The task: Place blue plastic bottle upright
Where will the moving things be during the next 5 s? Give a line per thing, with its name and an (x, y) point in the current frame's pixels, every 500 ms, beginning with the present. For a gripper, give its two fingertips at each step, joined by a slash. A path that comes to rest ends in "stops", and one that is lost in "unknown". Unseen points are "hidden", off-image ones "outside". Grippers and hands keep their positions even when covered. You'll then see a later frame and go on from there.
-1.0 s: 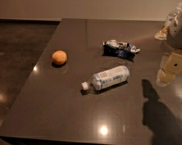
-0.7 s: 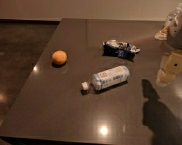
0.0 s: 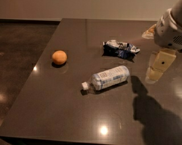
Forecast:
clear plastic bottle with blue label: (107, 78) (107, 78) (107, 78) (107, 78) (107, 78) (107, 78) (108, 76) (109, 74) (113, 68) (113, 59) (112, 52)
robot gripper with tan fingers: (150, 82)/(143, 36) (138, 83)/(129, 40) (127, 86)/(114, 46) (122, 91)/(106, 53) (119, 94)/(102, 57) (116, 94)/(101, 60) (113, 89)/(103, 62) (110, 83)/(105, 64) (113, 76)/(110, 59) (113, 66)/(111, 50) (111, 60)/(112, 44)

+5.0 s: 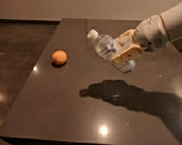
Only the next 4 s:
clear plastic bottle with blue label: (112, 52) (110, 49) (105, 51) (100, 54) (98, 59) (96, 63) (95, 66) (94, 68) (94, 67)
robot gripper with tan fingers: (111, 60)/(112, 44) (108, 59)/(110, 42) (103, 62)/(106, 44) (98, 65)/(101, 49) (95, 69)/(99, 54) (93, 72)/(97, 58) (92, 74)/(96, 61) (92, 76)/(96, 62) (92, 76)/(96, 63)

